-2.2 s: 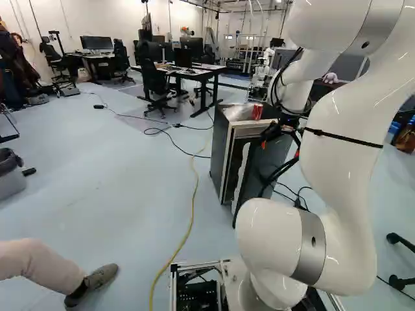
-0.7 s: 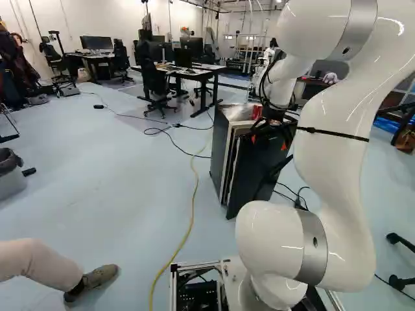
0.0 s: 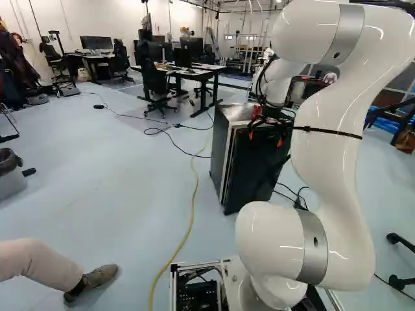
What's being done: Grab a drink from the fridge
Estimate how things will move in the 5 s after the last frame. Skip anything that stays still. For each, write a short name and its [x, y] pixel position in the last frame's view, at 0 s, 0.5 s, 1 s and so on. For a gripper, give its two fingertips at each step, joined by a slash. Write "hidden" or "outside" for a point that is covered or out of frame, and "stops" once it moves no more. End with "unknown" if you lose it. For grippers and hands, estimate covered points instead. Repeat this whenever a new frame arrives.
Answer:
robot's right gripper: [252, 140]/[277, 146] [250, 137]/[275, 144] [248, 135]/[272, 141] [248, 135]/[272, 141] [250, 138]/[275, 145] [254, 136]/[279, 142] [251, 130]/[276, 133] [247, 119]/[271, 120] [242, 112]/[264, 111] [244, 109]/[266, 109] [246, 111]/[267, 111]

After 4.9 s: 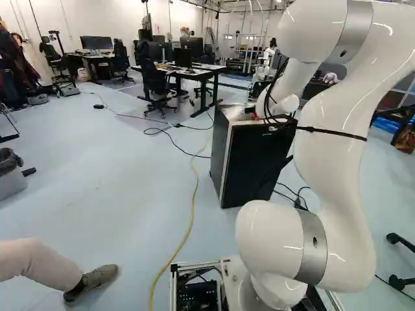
red soda can: [257, 112] [257, 112] [256, 112] [257, 109] [257, 105] [256, 103] [254, 102] [249, 105] [241, 111] [235, 118] [231, 127]
robot's right gripper: [247, 112]/[268, 111] [245, 111]/[266, 110] [250, 111]/[259, 111] [251, 108]/[259, 108] [252, 102]/[260, 102] [252, 101]/[260, 101] [250, 101]/[258, 101] [244, 103]/[252, 103] [236, 107]/[245, 107] [228, 115]/[237, 115] [224, 125]/[234, 125]

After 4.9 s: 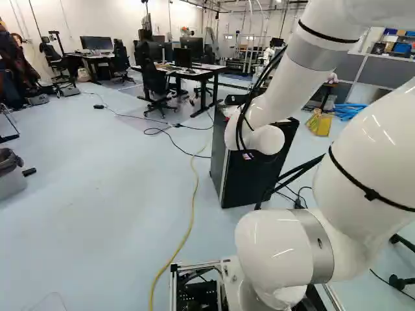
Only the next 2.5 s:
red soda can: [231, 126] [231, 131] [230, 137] [230, 140] stops
robot's right gripper: [225, 123]/[234, 123] [223, 132]/[233, 132] [222, 137]/[233, 137] stops

